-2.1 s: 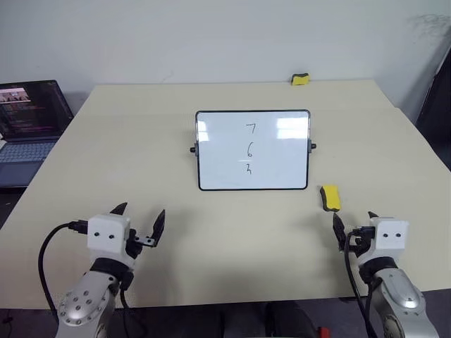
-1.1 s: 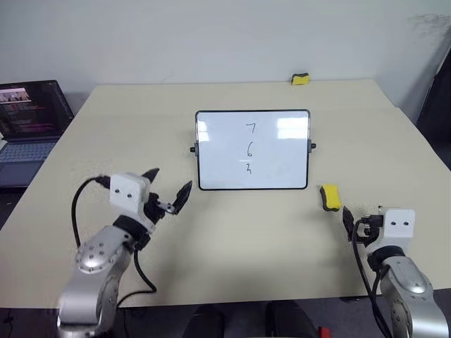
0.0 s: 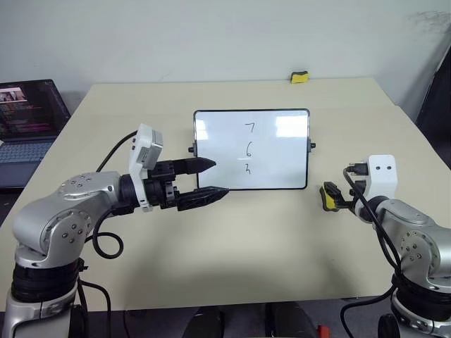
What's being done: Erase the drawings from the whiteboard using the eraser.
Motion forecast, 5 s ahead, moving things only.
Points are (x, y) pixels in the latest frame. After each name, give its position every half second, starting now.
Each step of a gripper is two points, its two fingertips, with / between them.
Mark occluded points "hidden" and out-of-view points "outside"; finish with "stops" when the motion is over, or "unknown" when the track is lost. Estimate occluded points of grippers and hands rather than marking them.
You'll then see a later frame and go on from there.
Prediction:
yellow and black eraser: (330, 198) (330, 198) (330, 198) (331, 197) (335, 190) (319, 160) (300, 141) (328, 172) (337, 200) stops
left gripper: (216, 163)/(230, 190) (221, 171)/(232, 200) (227, 178)/(237, 211) (227, 176)/(238, 208) (228, 173)/(238, 206) (213, 162)/(229, 193) (197, 149)/(219, 177) (213, 164)/(230, 195) (224, 171)/(238, 204) stops
right gripper: (325, 183)/(358, 182) (318, 191)/(350, 189) (315, 196)/(347, 194) (320, 195)/(342, 194) (326, 189)/(344, 188) (310, 161)/(327, 158) (292, 142)/(308, 138) (319, 173)/(337, 170) (325, 199)/(347, 197) (324, 199)/(351, 197) (327, 197)/(352, 196)

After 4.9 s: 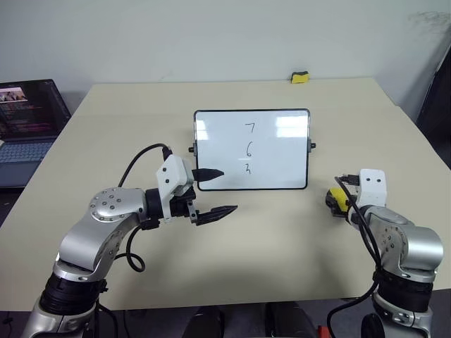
yellow and black eraser: (338, 200) (338, 200) (342, 201) (342, 163) (303, 120) (280, 115) (271, 108) (263, 109) (255, 115) (249, 117) (244, 120)
left gripper: (224, 173)/(237, 206) (224, 174)/(237, 206) (224, 174)/(237, 206) (222, 167)/(237, 199) (197, 142)/(219, 170) (193, 151)/(217, 175) (204, 142)/(230, 165) (205, 138)/(231, 160) (203, 134)/(229, 157) (201, 133)/(228, 156) (199, 132)/(226, 154)
right gripper: (327, 198)/(352, 196) (326, 195)/(356, 194) (333, 195)/(350, 194) (334, 162)/(351, 161) (295, 123)/(311, 118) (274, 119)/(288, 112) (265, 113)/(279, 105) (257, 114)/(271, 106) (249, 120)/(263, 111) (244, 122)/(257, 113) (239, 125)/(252, 116)

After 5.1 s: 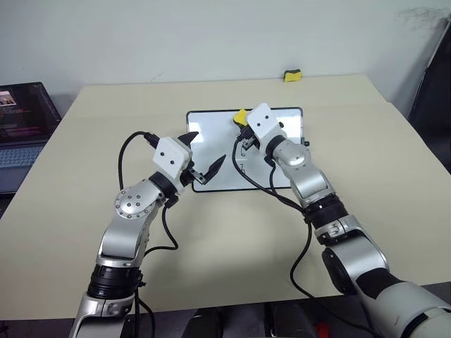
yellow and black eraser: (243, 120) (240, 126) (242, 133) (249, 123) (244, 124) (234, 128) (247, 130) (260, 133) (260, 131) (256, 133) (256, 154)
left gripper: (199, 132)/(226, 154) (199, 130)/(227, 154) (200, 131)/(227, 154) (201, 132)/(228, 155) (202, 132)/(229, 154) (202, 134)/(228, 157) (201, 143)/(227, 165) (201, 155)/(225, 176) (201, 156)/(224, 178) (206, 157)/(229, 179) (204, 156)/(228, 178)
right gripper: (237, 125)/(251, 116) (235, 131)/(248, 121) (236, 138)/(250, 128) (243, 128)/(257, 118) (239, 129)/(251, 119) (229, 133)/(241, 123) (241, 135)/(254, 126) (255, 138)/(268, 128) (255, 136)/(268, 126) (250, 137)/(263, 127) (251, 159)/(262, 149)

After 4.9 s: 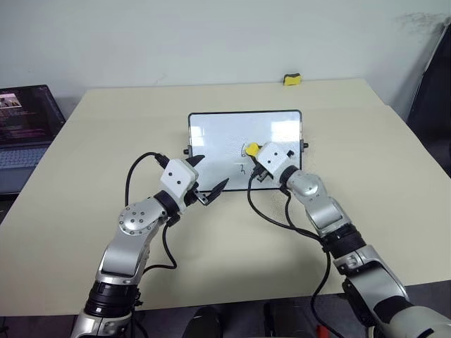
yellow and black eraser: (256, 153) (254, 161) (248, 135) (235, 153) (239, 150) (249, 132) (244, 145) (245, 150) (248, 147) (247, 152) (246, 158)
right gripper: (251, 157)/(262, 147) (250, 165)/(261, 156) (243, 139)/(254, 130) (230, 158)/(240, 146) (235, 155)/(245, 144) (245, 137)/(256, 127) (240, 150)/(250, 139) (241, 155)/(251, 144) (244, 152)/(255, 141) (243, 157)/(254, 147) (241, 162)/(253, 152)

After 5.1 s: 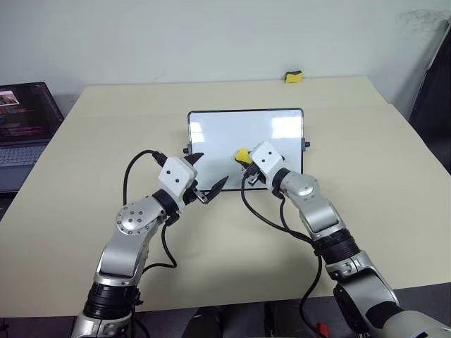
yellow and black eraser: (246, 159) (254, 154) (262, 154) (252, 140) (247, 161) (246, 174) (254, 165) (260, 151) (255, 161) (261, 162) (266, 163)
left gripper: (204, 154)/(228, 176) (204, 166)/(228, 187) (202, 184)/(226, 203) (202, 180)/(226, 199) (202, 178)/(226, 198) (202, 179)/(225, 198) (201, 180)/(225, 200) (200, 182)/(224, 202) (198, 183)/(223, 202) (191, 185)/(219, 203) (185, 188)/(214, 204)
right gripper: (241, 163)/(253, 154) (249, 159)/(261, 149) (256, 158)/(269, 148) (247, 144)/(258, 134) (242, 166)/(253, 156) (242, 178)/(253, 168) (250, 170)/(261, 160) (255, 155)/(267, 145) (250, 165)/(262, 155) (255, 166)/(268, 156) (261, 167)/(273, 156)

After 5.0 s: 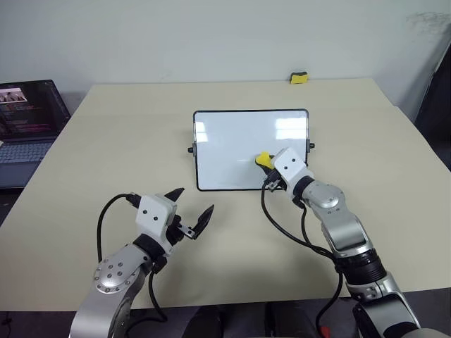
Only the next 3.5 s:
yellow and black eraser: (266, 163) (273, 153) (268, 154) (266, 172) (302, 156) (323, 165) (330, 183) (336, 196)
left gripper: (185, 188)/(214, 204) (192, 184)/(221, 201) (195, 176)/(225, 194) (195, 179)/(224, 196) (201, 184)/(228, 205) (217, 185)/(238, 212) (229, 190)/(246, 222) (239, 194)/(252, 229)
right gripper: (261, 167)/(273, 156) (268, 157)/(280, 146) (264, 158)/(276, 148) (261, 177)/(273, 166) (297, 161)/(310, 151) (316, 169)/(332, 161) (322, 184)/(339, 178) (325, 195)/(351, 191)

